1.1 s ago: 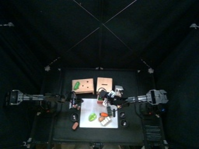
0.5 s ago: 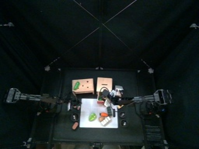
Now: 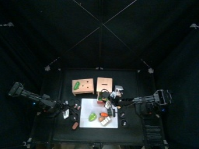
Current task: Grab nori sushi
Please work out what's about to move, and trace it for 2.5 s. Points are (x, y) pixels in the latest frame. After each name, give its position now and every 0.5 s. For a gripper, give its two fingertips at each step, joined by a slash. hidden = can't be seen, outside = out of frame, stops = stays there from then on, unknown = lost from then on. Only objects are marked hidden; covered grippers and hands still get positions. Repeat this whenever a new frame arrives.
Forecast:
left gripper: (67, 118)/(70, 107) (71, 123)/(76, 114) (75, 129)/(80, 120) (78, 131)/(82, 122) stops

